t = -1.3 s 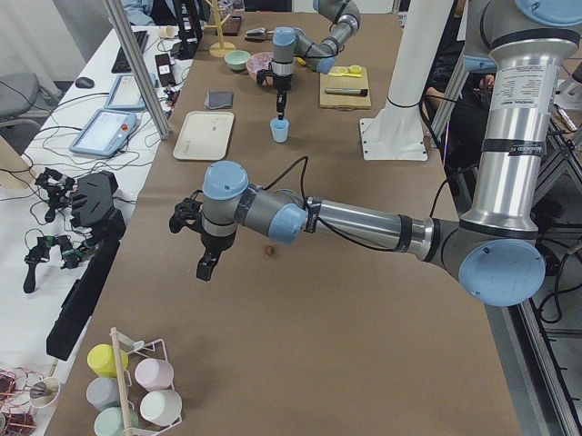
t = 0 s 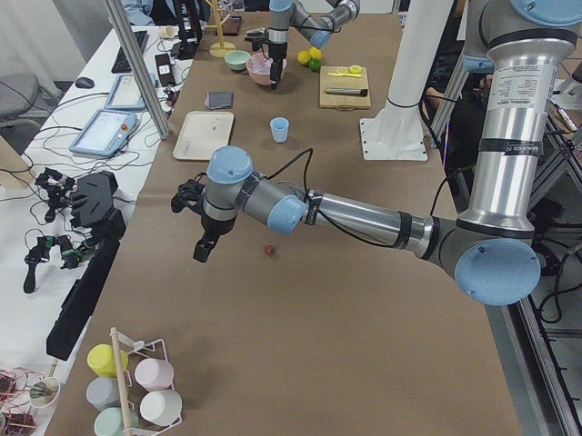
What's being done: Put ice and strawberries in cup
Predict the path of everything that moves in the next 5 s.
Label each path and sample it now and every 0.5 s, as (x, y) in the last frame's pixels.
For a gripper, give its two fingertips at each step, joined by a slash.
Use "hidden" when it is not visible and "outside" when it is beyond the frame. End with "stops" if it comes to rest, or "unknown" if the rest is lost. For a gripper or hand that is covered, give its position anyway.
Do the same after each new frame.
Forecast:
left gripper: (198, 261)/(201, 256) (227, 261)/(229, 256) (240, 263)/(243, 258) (252, 265)/(254, 261) (257, 260)/(259, 256) (253, 243)/(255, 239) (248, 225)/(250, 222) (246, 186)/(249, 185) (259, 150)/(263, 149) (272, 116)/(276, 116) (273, 119)/(276, 119)
right gripper: (274, 89)/(274, 86) (274, 72)/(275, 69) (273, 68)/(274, 66) (272, 67)/(273, 64) stops

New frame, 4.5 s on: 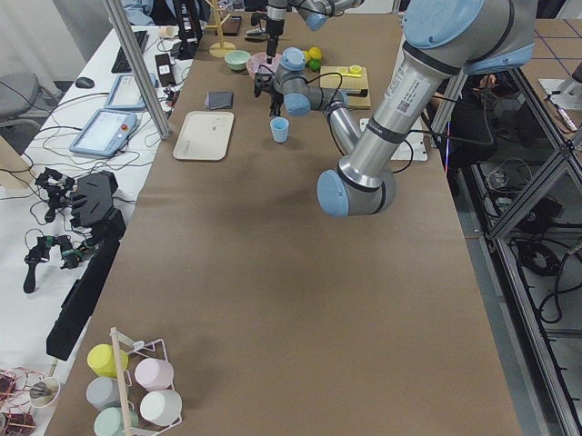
left gripper: (272, 115)/(276, 115) (273, 119)/(276, 119) (274, 123)/(278, 123) (276, 127)/(280, 127) (260, 144)/(264, 143) (235, 169)/(239, 167) (213, 198)/(217, 195) (209, 259)/(211, 255) (224, 308)/(226, 302) (234, 327)/(235, 320) (235, 331)/(237, 324)
right gripper: (269, 64)/(270, 61) (269, 64)/(270, 61) (269, 63)/(270, 61) (268, 63)/(269, 60) (270, 53)/(271, 51) (273, 39)/(273, 37) (276, 27)/(276, 25) outside outside outside outside

